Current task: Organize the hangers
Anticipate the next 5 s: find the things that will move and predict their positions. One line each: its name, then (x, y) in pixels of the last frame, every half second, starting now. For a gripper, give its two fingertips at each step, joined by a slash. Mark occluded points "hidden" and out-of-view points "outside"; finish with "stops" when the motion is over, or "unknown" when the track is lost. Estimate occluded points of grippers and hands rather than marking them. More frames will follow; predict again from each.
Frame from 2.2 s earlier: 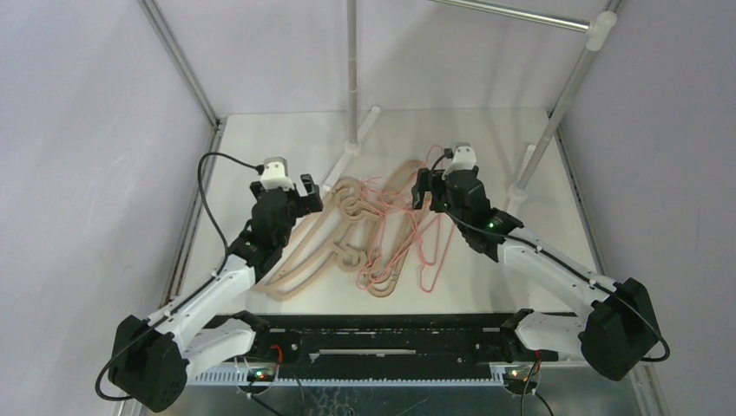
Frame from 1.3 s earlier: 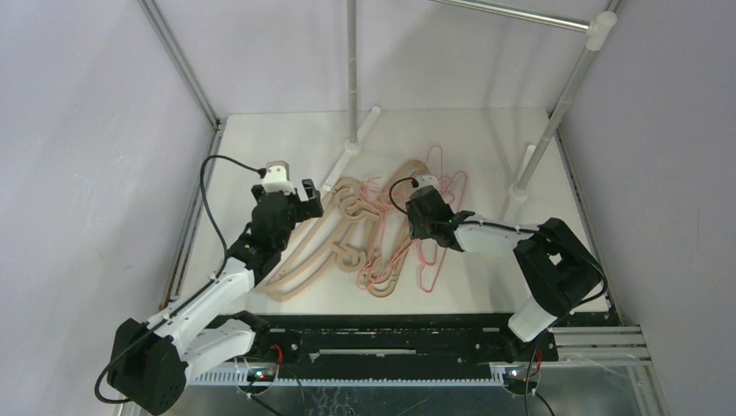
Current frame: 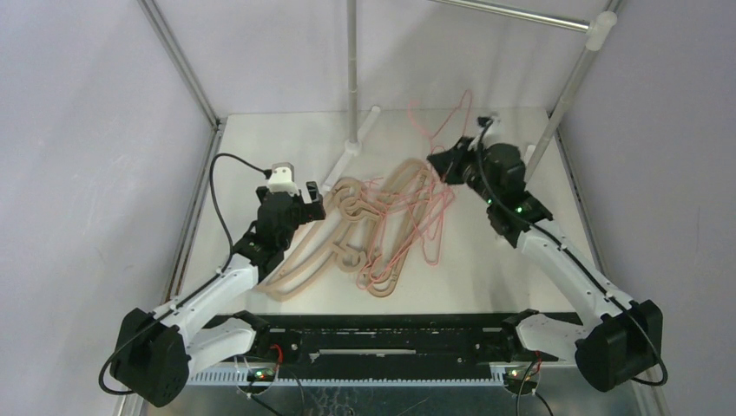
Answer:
pink wire hanger: (447, 144) (458, 110) (468, 76) (466, 60) (462, 58) (466, 62) stops
pink wire hanger: (400, 211) (400, 211) (400, 211) (400, 211) (400, 211) (400, 211) (400, 211) (400, 211) (395, 216) (386, 223) (375, 226)
pink wire hanger: (400, 234) (400, 234) (400, 234) (400, 234) (400, 234) (400, 234) (400, 234) (400, 234) (399, 236) (396, 240) (407, 249)
beige plastic hanger: (315, 233) (315, 233) (315, 233) (315, 233) (315, 233) (315, 233) (315, 233) (315, 233) (312, 242) (307, 257) (305, 258)
beige plastic hanger: (325, 246) (325, 246) (325, 246) (325, 246) (325, 246) (325, 246) (325, 246) (325, 246) (327, 255) (329, 270) (328, 272)
beige plastic hanger: (383, 217) (383, 217) (383, 217) (383, 217) (383, 217) (383, 217) (383, 217) (383, 217) (381, 221) (379, 229) (377, 233)
beige plastic hanger: (390, 231) (390, 231) (390, 231) (390, 231) (390, 231) (390, 231) (390, 231) (390, 231) (390, 236) (390, 245) (390, 249)
robot's right gripper: (429, 157)/(429, 157) (454, 92)/(454, 92) (469, 70)/(469, 70) (465, 48)/(465, 48) (454, 53)/(454, 53) (437, 84)/(457, 99) (454, 134)/(482, 142) (408, 230)/(433, 228) (415, 235)/(425, 234) (415, 233)/(415, 233) (422, 226)/(422, 226)

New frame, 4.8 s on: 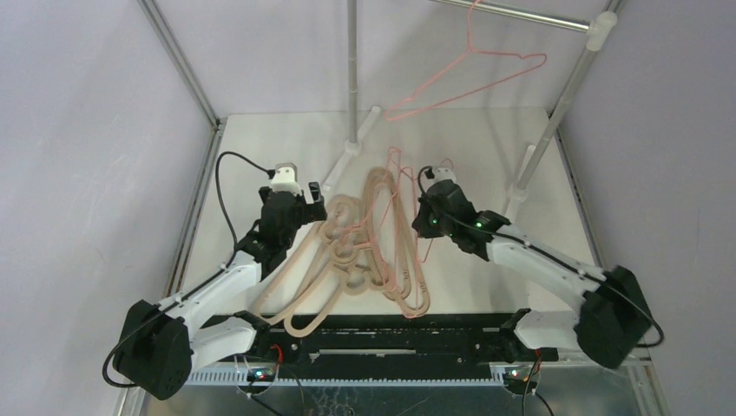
pink wire hanger: (429, 203) (432, 208) (452, 181) (499, 152) (508, 107) (504, 80) (502, 70) (494, 64) (489, 63) (491, 62) (482, 62)
pink wire hanger: (381, 217) (369, 235) stops
pink wire hanger: (399, 242) (415, 257) stops
robot's right gripper: (415, 225)/(415, 225) (428, 235)/(428, 235) (457, 212)/(457, 212) (492, 190)/(492, 190) (498, 149)/(498, 149) (494, 122)/(494, 122) (493, 110)/(493, 110) (486, 100)/(486, 100) (478, 98)/(478, 98) (483, 92)/(483, 92) (475, 92)/(475, 92)

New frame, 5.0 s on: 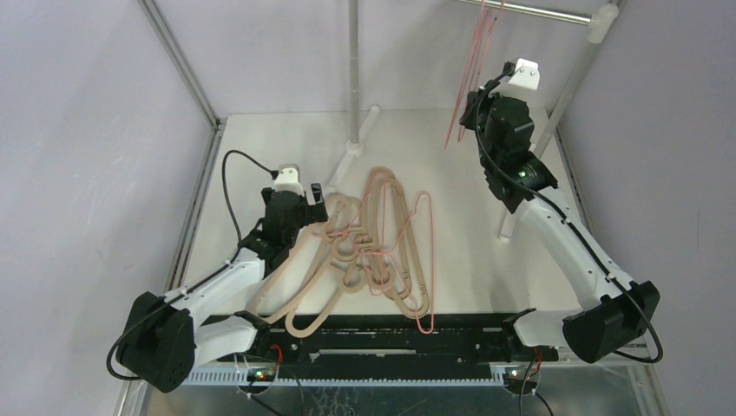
pink wire hanger: (467, 67) (461, 68) (425, 62) (389, 57) (376, 58) (388, 60) (390, 54) (399, 58) (393, 60) (390, 58) (386, 56)
pink wire hanger: (482, 62) (465, 65) (427, 61) (392, 57) (388, 58) (401, 61) (390, 57) stops
pink wire hanger: (369, 236) (369, 236) (369, 236) (369, 236) (369, 236) (369, 236) (369, 236) (369, 236) (370, 235) (374, 227) (378, 219)
robot's right gripper: (473, 94)/(473, 94) (451, 105)/(451, 105) (415, 96)/(415, 96) (385, 88)/(385, 88) (370, 88)/(385, 89) (387, 107)/(423, 107) (403, 117)/(440, 115) (411, 213)/(431, 209) (382, 246)/(399, 240) (350, 255)/(362, 249) (361, 256)/(361, 256)

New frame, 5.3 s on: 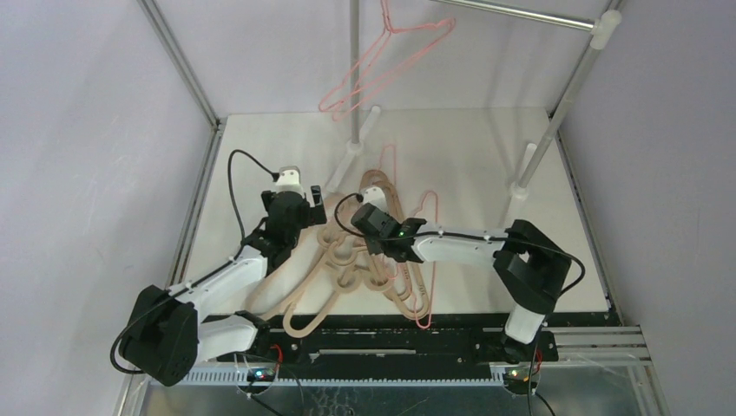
pink wire hanger: (381, 214) (425, 176) (460, 128) (488, 76) (480, 62) (465, 88) (448, 141) (439, 184) (439, 187) (440, 186) (446, 173)
robot's right gripper: (375, 238)/(375, 238) (410, 215)/(410, 215) (445, 159)/(445, 159) (457, 110)/(457, 110) (451, 89)/(451, 89) (454, 89)/(456, 92) (454, 101)/(454, 101) (431, 130)/(436, 132) (417, 191)/(426, 192) (421, 206)/(431, 207) (427, 212)/(434, 213)

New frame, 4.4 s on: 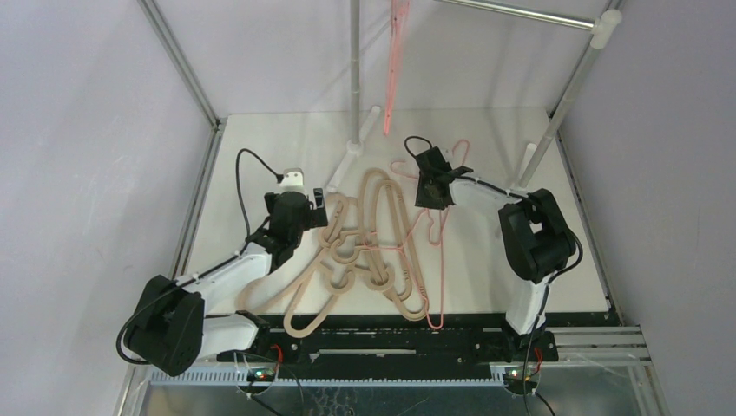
pink wire hanger: (439, 187) (445, 175) (451, 162) (455, 146) (452, 112) (450, 79) (454, 64) (439, 57) (425, 56) (424, 59) (426, 62)
robot's right gripper: (421, 204)/(431, 206) (427, 213)/(435, 214) (429, 218)/(429, 218) (454, 177)/(454, 177) (455, 166)/(455, 166) (444, 128)/(444, 128) (442, 94)/(442, 94) (423, 88)/(423, 88) (400, 86)/(400, 86) (403, 109)/(423, 120) (397, 162)/(428, 158)

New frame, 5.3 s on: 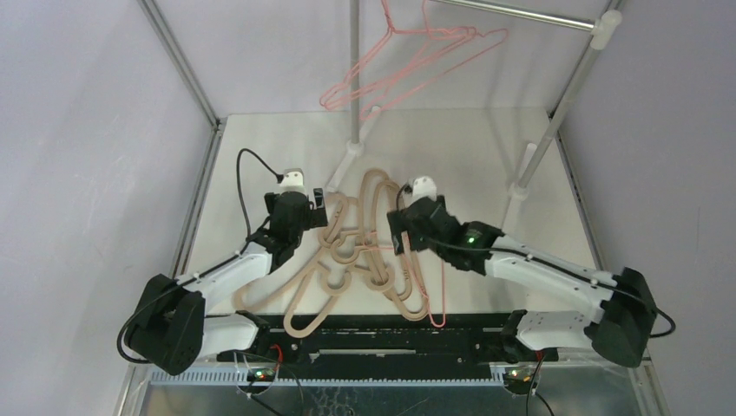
pink wire hanger: (422, 254) (422, 254) (422, 254) (423, 253) (427, 246) (423, 241) (444, 192) (449, 140) (452, 87) (451, 52) (445, 45)
robot's right gripper: (395, 236)/(425, 225) (407, 263)/(427, 255) (409, 269)/(421, 265) (412, 266)/(412, 266) (416, 252)/(416, 252) (414, 247)/(414, 247) (443, 191)/(443, 191) (456, 148)/(456, 148) (465, 76)/(465, 76) (455, 64)/(455, 64) (448, 51)/(448, 51)

